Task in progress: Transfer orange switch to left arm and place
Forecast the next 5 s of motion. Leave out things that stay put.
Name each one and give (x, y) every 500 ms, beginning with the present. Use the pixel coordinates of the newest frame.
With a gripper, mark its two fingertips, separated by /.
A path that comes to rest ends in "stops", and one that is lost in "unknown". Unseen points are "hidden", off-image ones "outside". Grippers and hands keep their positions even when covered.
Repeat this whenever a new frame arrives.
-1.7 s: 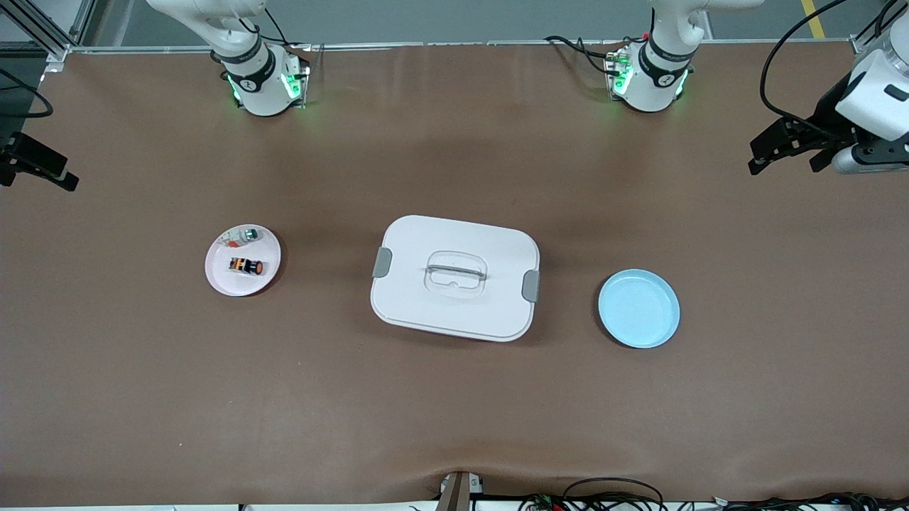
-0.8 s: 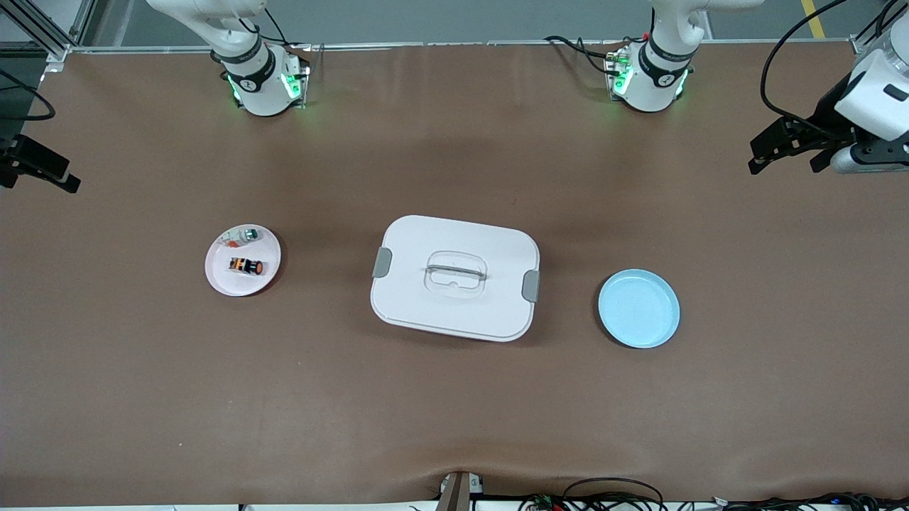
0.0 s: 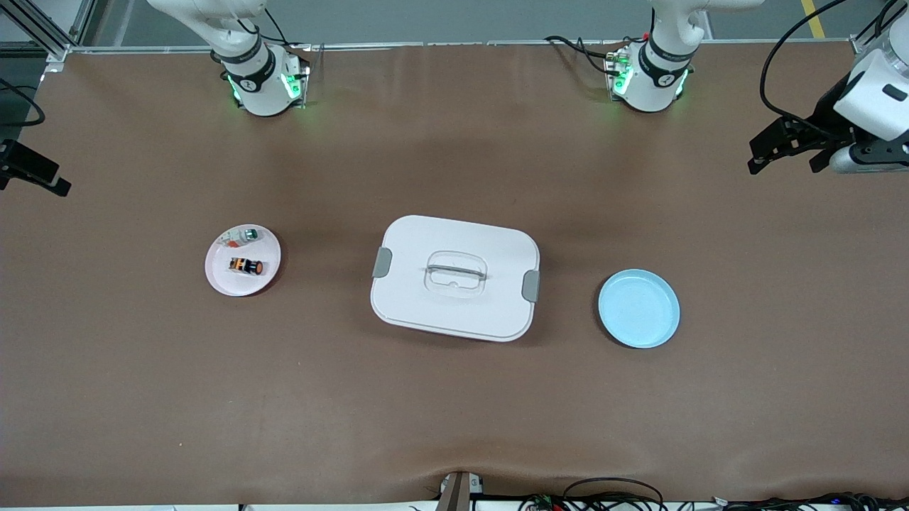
robot's right gripper: (8, 184)/(66, 191) (11, 184)/(68, 191) (47, 199)/(98, 204) (108, 224)/(151, 229) (150, 228)/(188, 235) (178, 244)/(214, 250) (203, 264)/(238, 268) (215, 264)/(249, 268) (221, 264)/(255, 267) stops

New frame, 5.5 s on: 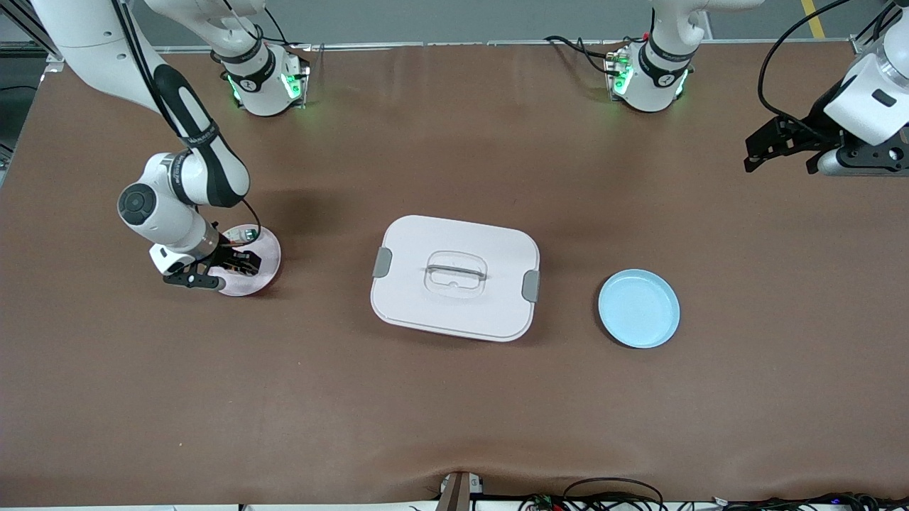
orange and black switch: (246, 265) (241, 261) (240, 254) (267, 242) (311, 227) (349, 212) (374, 210) (396, 212) (411, 215) (413, 217) (427, 213)
robot's left gripper: (748, 168)/(805, 170) (749, 168)/(807, 169) (719, 149)/(769, 159) (665, 135)/(699, 154) (559, 149)/(588, 171) (497, 158)/(527, 177) (431, 162)/(465, 178) (414, 182)/(446, 192) (409, 187)/(441, 199) (409, 193)/(440, 206) (408, 197)/(440, 211)
robot's right gripper: (228, 267)/(253, 269) (220, 261)/(246, 265) (218, 244)/(242, 254) (255, 228)/(281, 245) (302, 209)/(324, 233) (345, 193)/(361, 223) (378, 200)/(388, 235) (397, 198)/(403, 235) (414, 198)/(419, 235) (418, 203)/(422, 240) (432, 197)/(437, 234)

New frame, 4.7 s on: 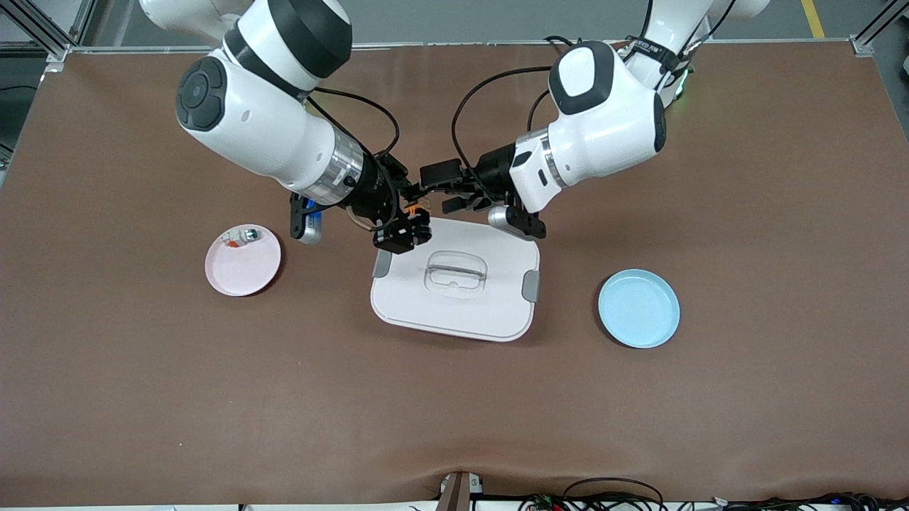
orange and black switch: (415, 217) (436, 210) (436, 210) (436, 210) (436, 210) (436, 211) (436, 212) (437, 212) (437, 212) (451, 206) (474, 198)
robot's left gripper: (408, 194)/(440, 207) (409, 198)/(441, 214) (410, 199)/(442, 217) (413, 207)/(428, 216) (414, 208)/(426, 215) (414, 209)/(426, 216) (415, 211)/(427, 218) (414, 210)/(426, 218) (415, 211)/(427, 219) (420, 212)/(433, 220) (434, 195)/(446, 205)
robot's right gripper: (421, 202)/(424, 240) (438, 193)/(443, 230) (439, 193)/(443, 230) (439, 193)/(443, 230) (440, 193)/(444, 230) (440, 194)/(444, 231) (440, 196)/(444, 233) (439, 192)/(444, 236) (437, 190)/(443, 240) (414, 197)/(426, 245) (326, 201)/(350, 245)

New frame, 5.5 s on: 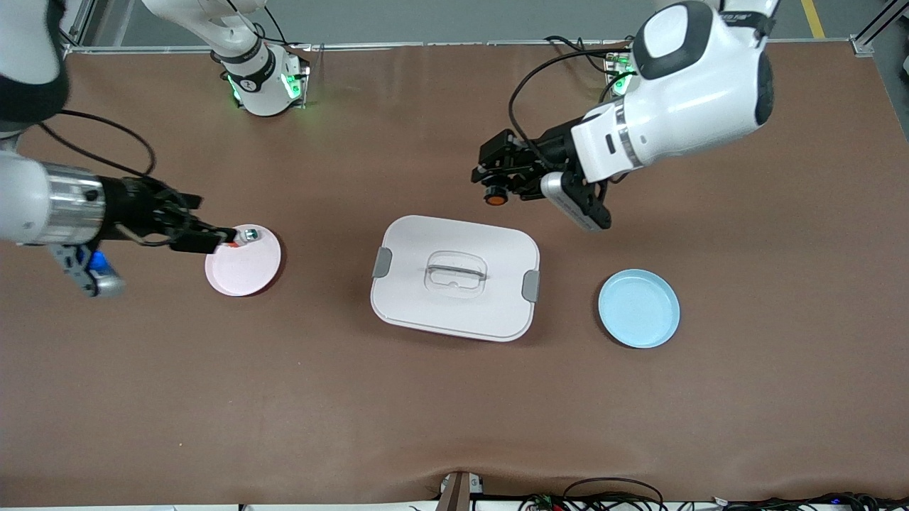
orange and black switch: (496, 190) (543, 174) (592, 163) (639, 165) (688, 178) (711, 210) (723, 240) (716, 252) (703, 263) (692, 273) (668, 283)
robot's left gripper: (470, 177)/(483, 188) (522, 160)/(538, 170) (565, 153)/(583, 160) (618, 157)/(637, 159) (658, 177)/(676, 170) (725, 212)/(738, 198) (712, 250)/(718, 233) (710, 269)/(712, 252) (698, 280)/(699, 263) (690, 290)/(689, 274) (662, 300)/(660, 285)
robot's right gripper: (202, 203)/(235, 234) (113, 208)/(160, 221) (70, 212)/(125, 213) (70, 212)/(124, 213) (70, 212)/(125, 213) (53, 218)/(109, 221) (26, 215)/(84, 219) (20, 220)/(79, 224) (24, 210)/(83, 213) (9, 208)/(72, 211) (5, 209)/(67, 212)

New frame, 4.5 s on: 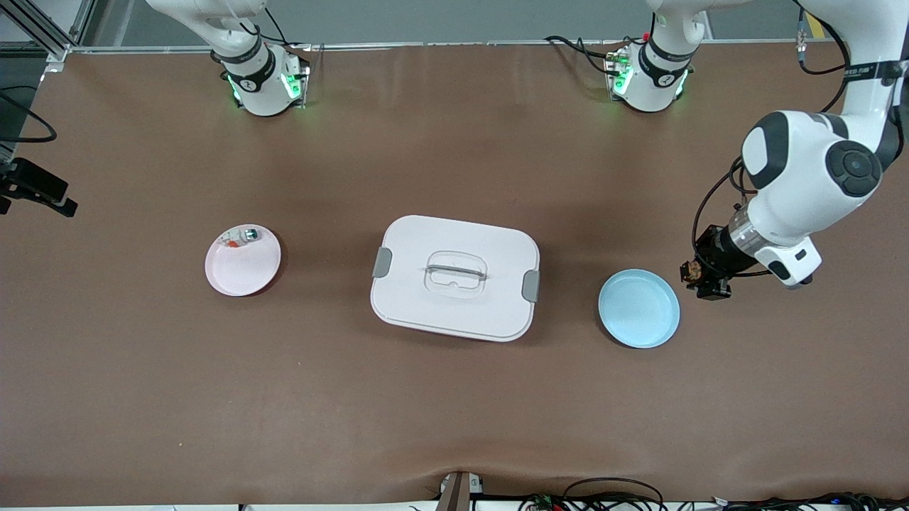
orange and black switch: (693, 273) (669, 282) (650, 291) (646, 298) stops
robot's left gripper: (690, 289)/(689, 273) (663, 300)/(661, 285) (648, 303)/(647, 289) (643, 313)/(643, 298) (641, 313)/(641, 299) (641, 313)/(641, 299) (642, 320)/(641, 295) (649, 330)/(658, 295) (652, 317)/(685, 301) (663, 314)/(702, 310) (679, 317)/(720, 314)
robot's right gripper: (9, 208)/(72, 211) (5, 209)/(67, 212) (13, 198)/(74, 201) (18, 184)/(80, 187) (22, 181)/(82, 189) (28, 183)/(89, 187) (22, 183)/(84, 185) stops

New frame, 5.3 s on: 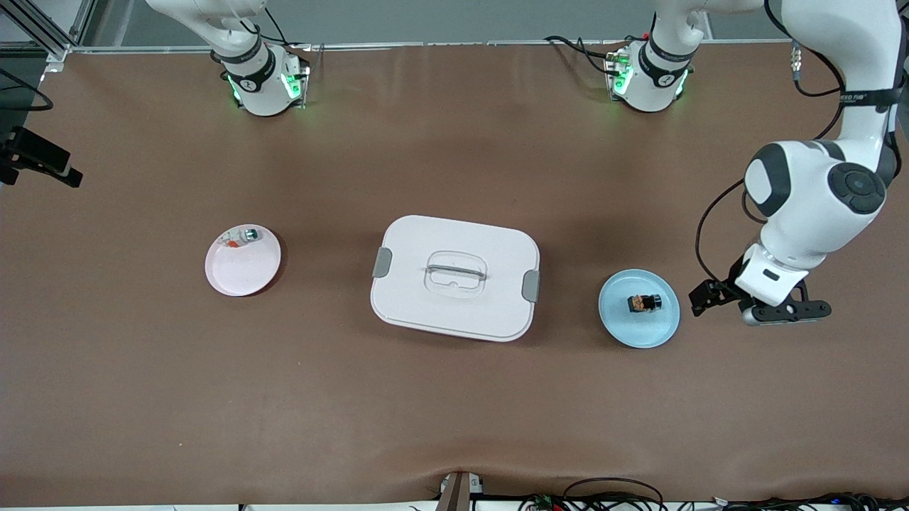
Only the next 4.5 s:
robot's left gripper: (696, 313)/(739, 310) (707, 282)/(752, 279) (718, 251)/(766, 252) (737, 210)/(790, 211) (755, 172)/(812, 174) stops

